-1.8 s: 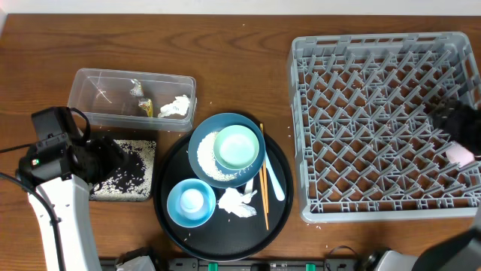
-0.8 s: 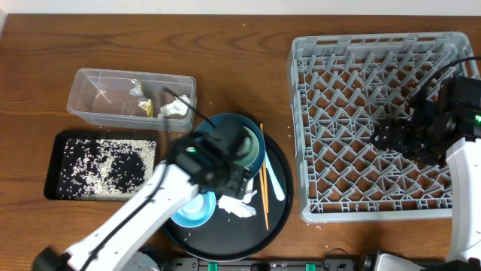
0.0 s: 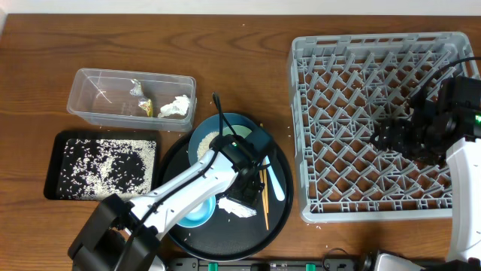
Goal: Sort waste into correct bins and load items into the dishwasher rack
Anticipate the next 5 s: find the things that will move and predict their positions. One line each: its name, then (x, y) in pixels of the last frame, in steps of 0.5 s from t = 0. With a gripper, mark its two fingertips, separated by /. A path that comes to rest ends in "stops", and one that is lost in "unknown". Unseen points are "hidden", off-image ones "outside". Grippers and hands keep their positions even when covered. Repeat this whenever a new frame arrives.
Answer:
crumpled white napkin: (238, 202) (238, 202) (238, 203) (229, 188) (197, 132) (163, 95) (157, 107) stops
yellow foil wrapper: (141, 99) (141, 99) (141, 99) (141, 99) (141, 99) (141, 99) hidden (125, 97) stops
robot's left gripper: (226, 192)/(253, 203) (230, 194)/(249, 201) (237, 199)/(239, 199) (232, 191)/(232, 192) (183, 112)/(184, 112) (149, 95)/(158, 92) (116, 136)/(140, 124) (81, 174)/(103, 147) stops
robot's right gripper: (374, 137)/(404, 147) (374, 137)/(404, 147) (374, 138)/(404, 148) (374, 138)/(404, 148) (374, 138)/(404, 148) (374, 138)/(404, 148) (367, 137)/(397, 145) (280, 140)/(310, 120) (205, 186)/(222, 152) (187, 216)/(200, 180) (184, 222)/(195, 189)

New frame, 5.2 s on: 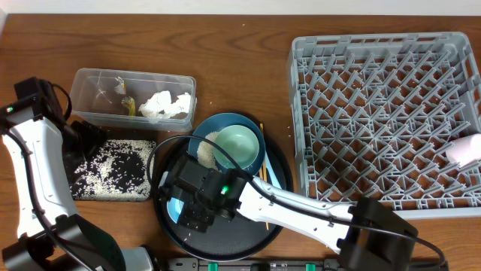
light blue cup: (189, 201) (189, 195) (189, 188) (228, 163) (326, 108) (411, 92) (453, 100) (459, 104) (458, 105) (460, 106) (462, 106)
robot's right gripper: (185, 220)/(196, 188) (188, 215)/(196, 193) (187, 211)/(195, 192) (210, 167)/(223, 149) (318, 96)/(340, 90) (422, 80)/(446, 86) (465, 89)/outside (465, 87)/outside (467, 87)/outside (472, 88)/outside (473, 88)/outside

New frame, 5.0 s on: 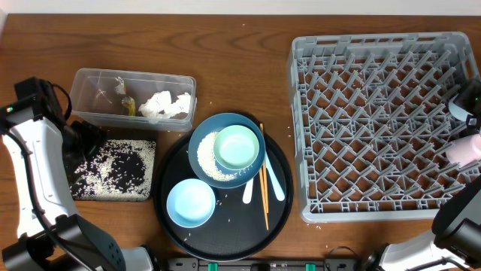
robot's right gripper: (473, 88)/outside (473, 84)/outside (465, 87)/outside (454, 92)/(478, 106) (407, 86)/(434, 94) (289, 120)/(310, 111) (237, 150)/(254, 139) (240, 145)/(257, 135) (238, 143)/(256, 132) (237, 139)/(255, 128) (242, 146)/(255, 139)

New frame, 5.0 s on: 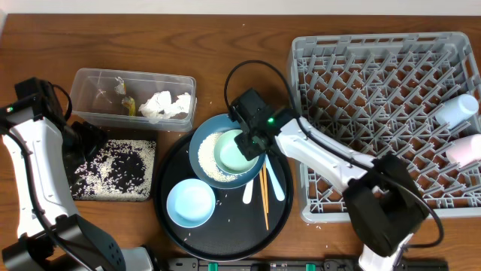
mint green bowl: (236, 151) (235, 152) (256, 116) (323, 57) hidden (472, 63) (459, 62) (448, 61) (446, 60) (448, 62) (449, 69)
robot's right gripper: (242, 146)/(255, 139) (249, 146)/(249, 146) (272, 99)/(272, 99) (387, 34)/(387, 34) outside outside (479, 45)/(479, 45) (442, 53)/(460, 48) (438, 65)/(460, 63) (466, 66)/(478, 66) (461, 73)/(477, 72)

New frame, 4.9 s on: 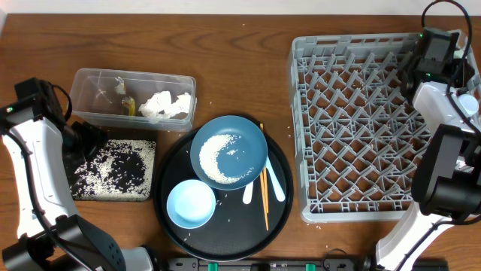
mint green bowl: (451, 66) (440, 78) hidden (440, 80) stops
light blue bowl: (191, 204) (191, 204) (191, 204) (191, 204) (191, 204) (191, 204) (190, 207) (192, 205) (223, 159) (330, 66) (428, 41)
robot's right gripper: (467, 69)/(477, 69) (429, 77)/(459, 75) (388, 75)/(423, 71) (264, 131)/(286, 116) (212, 192)/(234, 179) (208, 213)/(227, 206) (211, 204)/(214, 203) (211, 203)/(211, 203) (246, 149)/(246, 149) (379, 53)/(379, 53) (465, 33)/(465, 33)

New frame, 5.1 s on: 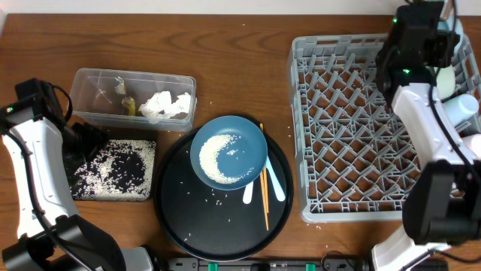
light blue bowl: (448, 36) (432, 56) (426, 60) (426, 61) (426, 64) (417, 71) hidden hidden hidden hidden hidden
robot's left gripper: (82, 177)/(103, 149) (82, 177)/(103, 149) (82, 177)/(103, 149) (82, 177)/(103, 149) (82, 177)/(103, 149) (82, 177)/(103, 149) (82, 177)/(103, 149) (86, 175)/(108, 147) (153, 142)/(185, 132) (225, 147)/(257, 153) (245, 161)/(274, 171)
robot's right gripper: (460, 37)/(460, 37) (447, 49)/(447, 49) (439, 54)/(439, 54) (441, 54)/(441, 54) (437, 59)/(437, 59) (417, 60)/(430, 57) (391, 71)/(412, 66) (372, 94)/(403, 96) (355, 117)/(386, 120) (353, 120)/(383, 124) (353, 122)/(383, 126)

